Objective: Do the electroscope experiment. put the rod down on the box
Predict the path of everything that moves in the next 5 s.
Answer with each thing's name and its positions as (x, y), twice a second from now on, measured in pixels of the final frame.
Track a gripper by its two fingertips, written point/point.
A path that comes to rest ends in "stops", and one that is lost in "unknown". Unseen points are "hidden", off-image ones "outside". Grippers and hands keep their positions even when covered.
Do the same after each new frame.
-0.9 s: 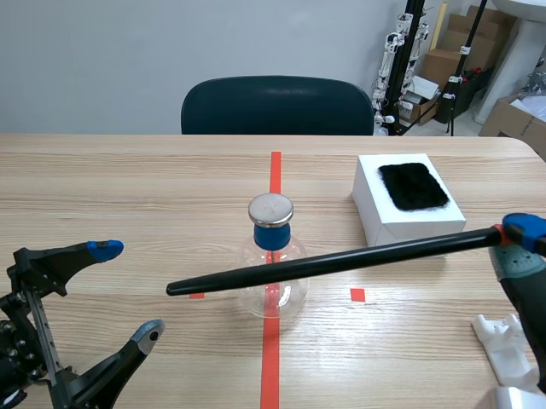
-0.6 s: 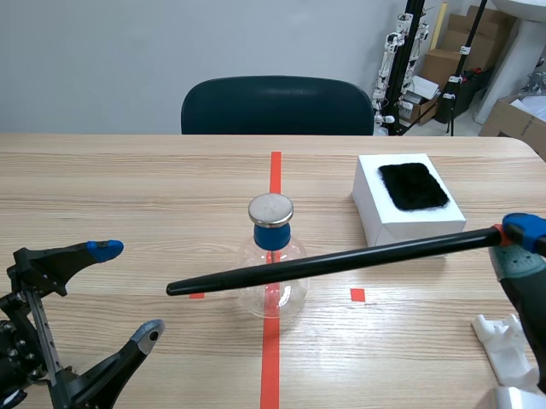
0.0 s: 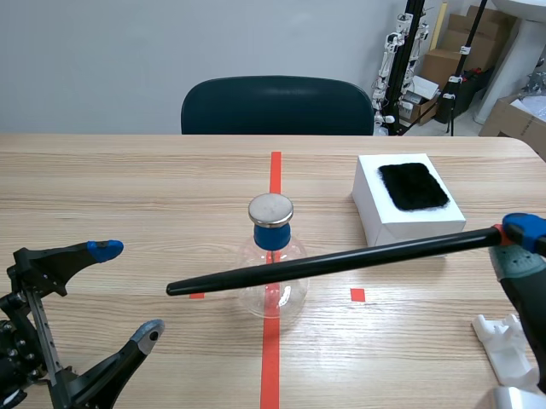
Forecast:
black rod with red band: (402, 251) (398, 257) (400, 269) (440, 286) (447, 296) (425, 303) (423, 310) (424, 328) (418, 354) (408, 365) (409, 365)
robot's right gripper: (503, 255)/(510, 243) (497, 259)/(504, 247) (488, 267)/(491, 255) (507, 290)/(507, 278) (519, 323)/(517, 311) (477, 344)/(475, 331) (476, 334)/(474, 323) (481, 364)/(478, 353) (469, 381)/(465, 370) (462, 381)/(459, 371) (463, 383)/(460, 372)

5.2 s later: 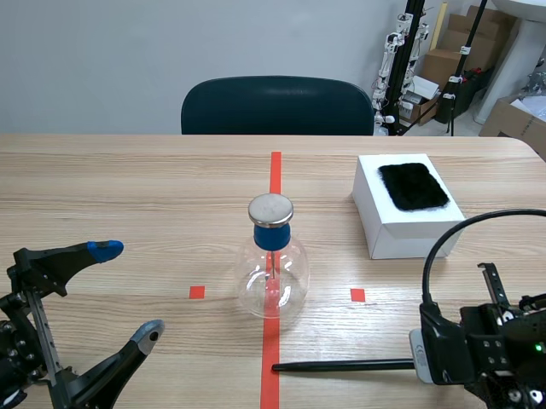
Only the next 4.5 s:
robot's right gripper: (466, 392)/(458, 364) outside/(439, 324) (436, 305)/(460, 212) (440, 271)/(510, 175) stops

